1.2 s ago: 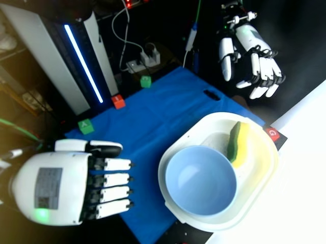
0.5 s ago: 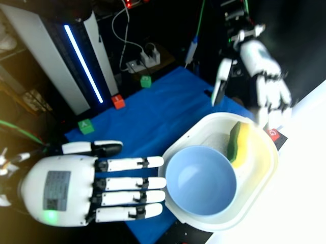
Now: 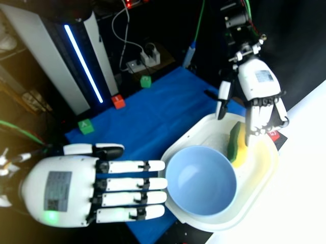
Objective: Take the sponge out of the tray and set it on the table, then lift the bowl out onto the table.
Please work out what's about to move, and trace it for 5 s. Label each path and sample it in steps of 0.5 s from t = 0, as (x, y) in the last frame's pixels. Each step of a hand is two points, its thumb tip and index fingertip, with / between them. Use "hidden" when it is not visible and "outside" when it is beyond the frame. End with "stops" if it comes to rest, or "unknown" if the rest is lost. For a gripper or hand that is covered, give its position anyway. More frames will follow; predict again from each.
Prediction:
yellow and green sponge: (238, 144) (235, 141) (226, 125) (212, 102) (188, 90) (177, 94) (178, 97) (179, 99) stops
left robot hand: (123, 149)/(165, 165) (125, 149)/(165, 162) (126, 148)/(165, 161) (128, 146)/(166, 160) (128, 149)/(165, 162) (129, 149)/(165, 162) (129, 148)/(168, 162) (128, 147)/(171, 163) (135, 148)/(179, 164) (152, 152)/(195, 166) (165, 154)/(206, 167)
right robot hand: (219, 119)/(248, 145) (226, 126)/(243, 141) (222, 113)/(232, 125) (211, 87)/(217, 99) (191, 76)/(191, 89) (182, 82)/(180, 94) (186, 82)/(200, 96) (193, 78)/(227, 95) (197, 79)/(242, 96) (194, 84)/(240, 100) (193, 88)/(238, 102)

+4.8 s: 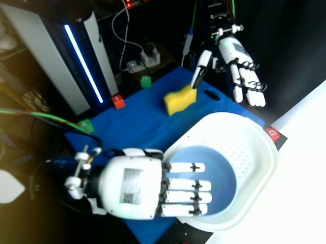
light blue bowl: (201, 180) (201, 180) (203, 182) (207, 184) (205, 187) (207, 187) (198, 170) (166, 139) (139, 124) (132, 123) (132, 124)
white perforated tray: (218, 172) (218, 172) (218, 172) (218, 172) (214, 176) stops
left robot hand: (162, 154)/(204, 167) (171, 153)/(210, 167) (177, 154)/(209, 165) (181, 156)/(204, 163) (184, 152)/(196, 161) (182, 143)/(196, 155) (172, 123)/(187, 137) (143, 97)/(156, 109) (122, 92)/(134, 102) (118, 99)/(130, 107) (111, 93)/(142, 107)
right robot hand: (193, 88)/(238, 102) (192, 89)/(237, 102) (192, 88)/(236, 102) (191, 87)/(235, 101) (193, 88)/(235, 101) (192, 88)/(234, 102) (193, 88)/(235, 102) (196, 85)/(241, 95) (196, 83)/(240, 92) (197, 82)/(242, 91) (196, 79)/(242, 86)

